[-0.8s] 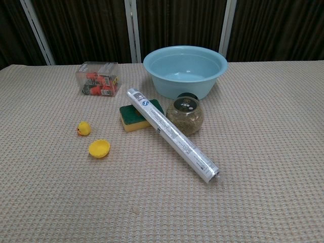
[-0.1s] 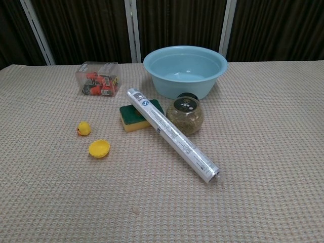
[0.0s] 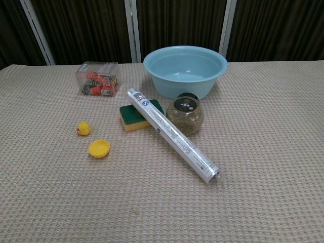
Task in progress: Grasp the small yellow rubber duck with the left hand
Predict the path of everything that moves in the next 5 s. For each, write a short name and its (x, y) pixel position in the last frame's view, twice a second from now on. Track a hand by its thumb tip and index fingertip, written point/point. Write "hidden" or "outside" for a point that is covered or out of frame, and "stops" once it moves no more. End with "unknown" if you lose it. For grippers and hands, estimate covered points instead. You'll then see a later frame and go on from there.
small yellow rubber duck: (84, 129) (84, 129) (84, 129) (84, 129) (86, 129) (88, 123) (91, 122) (95, 138) (100, 146) stops
left robot hand: outside outside (73, 133)/(77, 111) (85, 133)/(86, 116) (86, 133)/(87, 120) (88, 127)/(89, 116) (91, 126)/(93, 114) (93, 143)/(96, 131) (97, 149)/(104, 132) outside outside

